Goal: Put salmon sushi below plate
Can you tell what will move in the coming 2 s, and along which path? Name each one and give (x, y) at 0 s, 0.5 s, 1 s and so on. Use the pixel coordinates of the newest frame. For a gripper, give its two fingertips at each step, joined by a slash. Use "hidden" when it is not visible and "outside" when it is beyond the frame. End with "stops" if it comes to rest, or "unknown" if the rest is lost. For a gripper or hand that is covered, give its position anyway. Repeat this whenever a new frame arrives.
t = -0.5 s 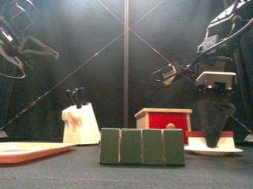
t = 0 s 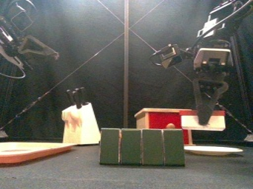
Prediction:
red and white salmon sushi: (203, 120) (224, 106) (237, 109) (246, 131) (246, 150)
right gripper: (203, 124)/(201, 124) (237, 110)/(224, 110) (252, 113)/(239, 112) (252, 129)/(248, 128) (252, 137)/(250, 134)

